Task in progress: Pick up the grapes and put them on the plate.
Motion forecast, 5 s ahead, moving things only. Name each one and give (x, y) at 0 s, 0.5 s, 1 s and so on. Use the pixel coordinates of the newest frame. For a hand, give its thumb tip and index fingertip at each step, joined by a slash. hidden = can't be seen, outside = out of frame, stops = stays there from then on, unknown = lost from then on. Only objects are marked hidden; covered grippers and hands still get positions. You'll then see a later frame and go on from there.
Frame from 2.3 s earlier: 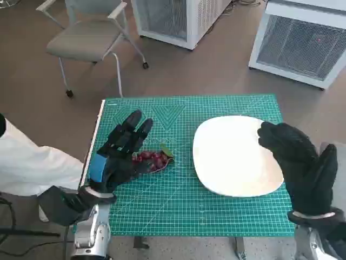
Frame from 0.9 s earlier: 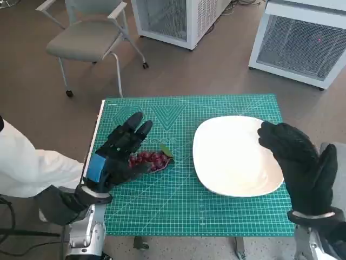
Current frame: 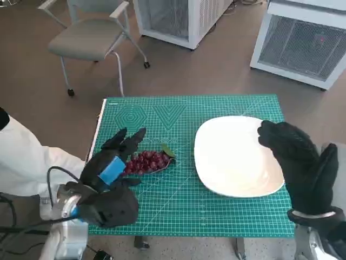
left black-gloved robot hand: (140, 181)/(145, 129) (141, 181)/(148, 134) (143, 178)/(149, 136) (144, 175)/(149, 138) (146, 172)/(151, 138) (147, 169)/(152, 137) (147, 167)/(153, 140) (148, 164)/(154, 145) (149, 162)/(154, 147) stops

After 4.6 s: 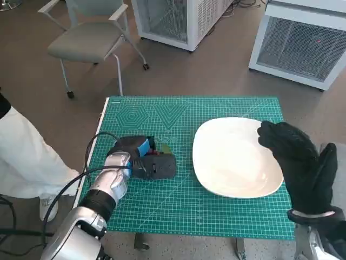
bunch of red grapes: (151, 160) (151, 161) (155, 161) (155, 155) (158, 155) (163, 151) hidden hidden (234, 169) stops
left black-gloved robot hand: (149, 161)/(154, 148) (149, 162)/(154, 149) (154, 160)/(162, 149) (155, 156)/(166, 143) (155, 155)/(166, 143) (160, 151)/(171, 138) (184, 135)/(200, 125) (217, 113)/(242, 107) (238, 111)/(264, 107) (246, 115)/(271, 109) (237, 114)/(263, 96)
right black-gloved robot hand: (331, 145)/(263, 124) (331, 145)/(263, 125) (333, 143)/(264, 122) (332, 144)/(263, 122) (332, 144)/(264, 123) (332, 144)/(264, 122) (334, 146)/(267, 123) (337, 150)/(271, 126) (343, 154)/(277, 129) (345, 157)/(282, 131) (345, 158)/(281, 132)

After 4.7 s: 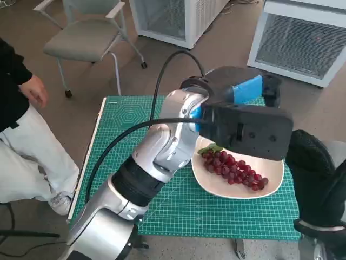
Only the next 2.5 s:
left black-gloved robot hand: (249, 114)/(272, 107) (229, 115)/(257, 89) (206, 117)/(231, 79) (174, 131)/(177, 100) (163, 145)/(169, 112) (163, 149)/(170, 115)
right black-gloved robot hand: (345, 159)/(283, 132) (345, 158)/(279, 131) (345, 157)/(276, 130) (342, 155)/(273, 128) stops

